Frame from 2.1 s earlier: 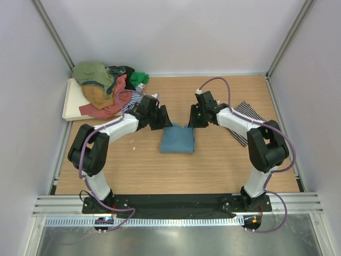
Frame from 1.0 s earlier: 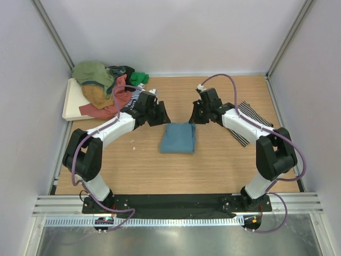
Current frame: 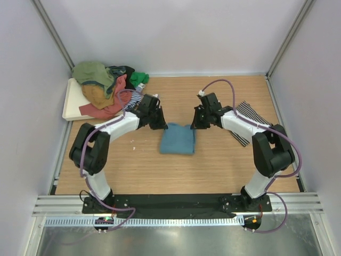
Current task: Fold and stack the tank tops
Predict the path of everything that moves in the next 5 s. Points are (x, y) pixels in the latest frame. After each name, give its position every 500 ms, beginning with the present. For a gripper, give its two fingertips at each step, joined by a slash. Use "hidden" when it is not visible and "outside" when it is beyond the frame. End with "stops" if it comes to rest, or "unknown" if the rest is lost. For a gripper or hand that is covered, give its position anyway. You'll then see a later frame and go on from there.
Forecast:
folded blue tank top: (178, 139) (177, 137) (181, 132) (184, 131) stops
robot's left gripper: (167, 127)/(168, 127) (168, 121)/(168, 121) (172, 116)/(173, 116) (171, 119)/(179, 117) (171, 118)/(177, 117) (175, 139)/(177, 138) (169, 137)/(175, 135) (176, 124)/(182, 122) (164, 122)/(173, 119) (154, 122)/(169, 119) (155, 124)/(169, 121)
robot's right gripper: (192, 128)/(192, 128) (194, 125)/(194, 125) (199, 120)/(199, 120) (199, 118)/(206, 121) (195, 122)/(195, 122) (189, 141)/(189, 141) (194, 133)/(194, 133) (190, 122)/(191, 122) (190, 120)/(194, 123) (212, 113)/(224, 118) (223, 120)/(233, 123)

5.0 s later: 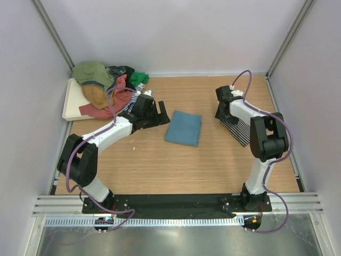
folded blue tank top: (183, 129) (183, 129) (183, 129) (183, 128) (183, 128) (182, 127) (198, 124) (214, 129) (223, 134) stops
folded black-and-white striped tank top: (246, 123) (238, 130) (229, 133) (223, 135) stops
robot's left gripper: (155, 124)/(169, 120) (157, 129)/(171, 126) (161, 133)/(173, 129) (164, 130)/(176, 125) (169, 129)/(177, 125) (176, 126)/(177, 125) (184, 126)/(185, 126) (212, 121)/(213, 121) (212, 134)/(219, 133) (209, 132)/(220, 131) (203, 139)/(214, 137)
robot's right gripper: (222, 119)/(233, 123) (219, 133)/(219, 133) (201, 136)/(210, 137) (195, 126)/(205, 130) (193, 128)/(200, 131) (192, 129)/(192, 130) (196, 120)/(197, 120) (230, 122)/(230, 122) (234, 132)/(239, 136) (236, 128)/(247, 137) (239, 137)/(246, 143)

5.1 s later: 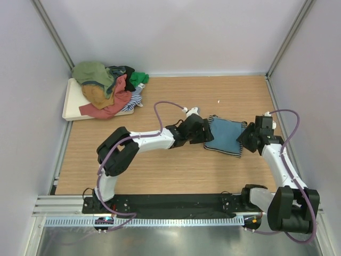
folded blue tank top: (225, 135) (225, 135) (227, 138) (227, 138) (226, 138) (196, 140) (140, 145) (128, 147) (127, 147) (120, 147) (110, 147)
folded black-and-white striped tank top: (225, 137) (225, 137) (227, 138) (226, 138) (226, 138) (195, 141) (140, 146) (128, 148) (127, 148) (120, 148) (110, 148)
robot's left gripper: (203, 140)/(214, 138) (212, 140)/(213, 140) (210, 147)/(215, 146) (200, 142)/(215, 139) (208, 135)/(218, 132) (202, 137)/(202, 137) (120, 150)/(128, 138) (112, 146)/(125, 133) (147, 150)/(161, 148) (148, 150)/(161, 147) (122, 144)/(137, 137)
robot's right gripper: (238, 140)/(244, 145) (237, 147)/(237, 147) (241, 148)/(243, 150) (242, 144)/(248, 150) (240, 139)/(246, 145) (239, 136)/(245, 142) (234, 135)/(240, 141) (232, 134)/(238, 140) stops

